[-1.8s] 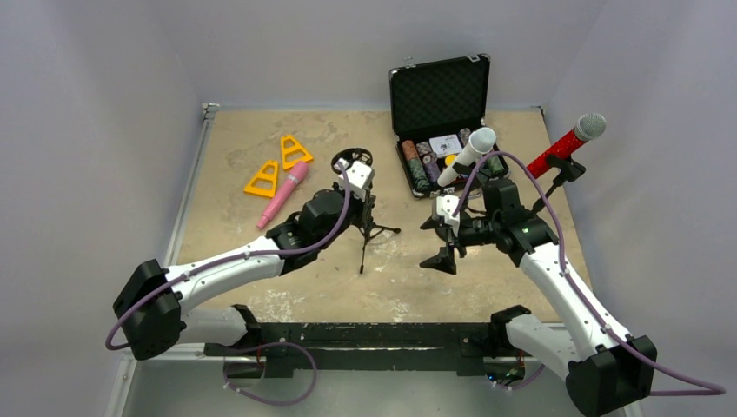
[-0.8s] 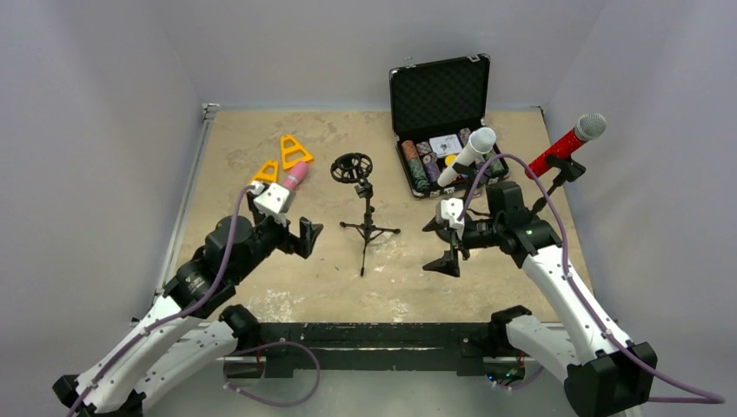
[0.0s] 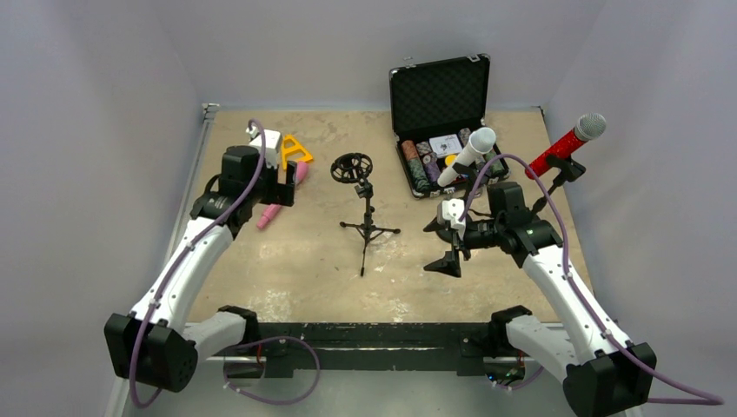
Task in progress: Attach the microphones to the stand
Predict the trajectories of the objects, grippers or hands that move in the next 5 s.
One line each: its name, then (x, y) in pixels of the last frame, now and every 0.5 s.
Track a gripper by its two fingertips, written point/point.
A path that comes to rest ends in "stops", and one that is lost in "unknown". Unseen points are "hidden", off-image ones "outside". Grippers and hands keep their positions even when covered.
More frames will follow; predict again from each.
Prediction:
pink microphone: (283, 194) (283, 194) (283, 194) (285, 194) (290, 197) (294, 199) (298, 210) (302, 224) (304, 230) (299, 222) (292, 201)
robot's left gripper: (258, 181)/(292, 188) (256, 186)/(288, 192) (264, 192)/(290, 196) (268, 206)/(289, 208) (274, 209)/(289, 210) (274, 216)/(290, 217) (283, 224)/(291, 225) (282, 246)/(301, 248) (283, 249)/(302, 253) (287, 249)/(296, 251) (283, 226)/(293, 227)

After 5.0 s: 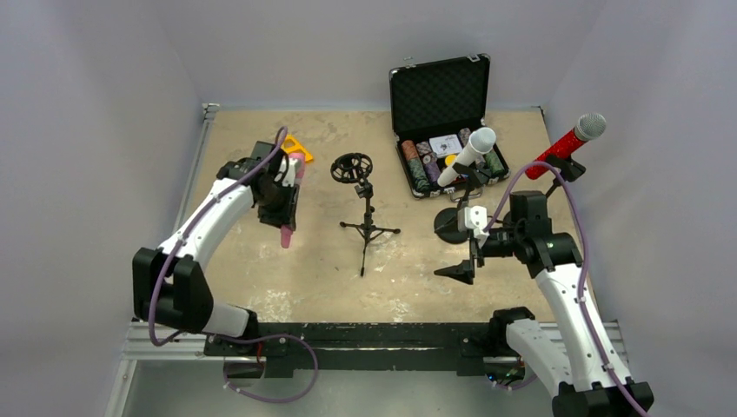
pink microphone: (291, 198) (284, 184) (279, 178) (315, 176) (359, 175) (399, 176) (403, 179) (395, 151) (365, 111) (346, 108) (343, 104)
robot's left gripper: (283, 226)/(294, 228) (284, 216)/(294, 217) (286, 208)/(296, 211) (293, 202)/(302, 205) (353, 202)/(359, 210) (400, 211)/(406, 219) (404, 214)/(410, 223) (330, 201)/(354, 229) (265, 231)/(297, 248) (259, 236)/(291, 250) (259, 238)/(291, 253)
robot's right gripper: (435, 271)/(435, 232) (441, 274)/(439, 234) (438, 280)/(432, 238) (434, 269)/(428, 226) (412, 222)/(405, 178) (397, 203)/(393, 169) (391, 189)/(389, 180) (383, 163)/(381, 151) (340, 106)/(343, 96) (327, 115)/(333, 107) (332, 109)/(338, 99)

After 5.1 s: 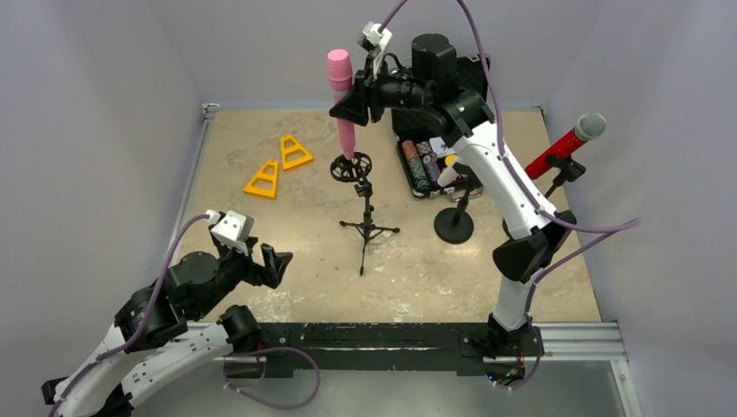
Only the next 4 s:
pink microphone: (343, 103) (341, 114) (345, 139) (349, 163) (352, 179) stops
robot's left gripper: (259, 238)/(291, 253) (259, 238)/(291, 253) (260, 241)/(292, 256) (262, 241)/(293, 256) (272, 214)/(307, 230) (261, 209)/(297, 225) (259, 224)/(294, 238) stops
robot's right gripper: (332, 110)/(337, 100) (329, 122)/(335, 113) (339, 167)/(343, 158) (345, 162)/(350, 131) (432, 216)/(438, 165) (463, 248)/(490, 212) (463, 242)/(494, 217) (462, 236)/(492, 214) (463, 233)/(494, 211)

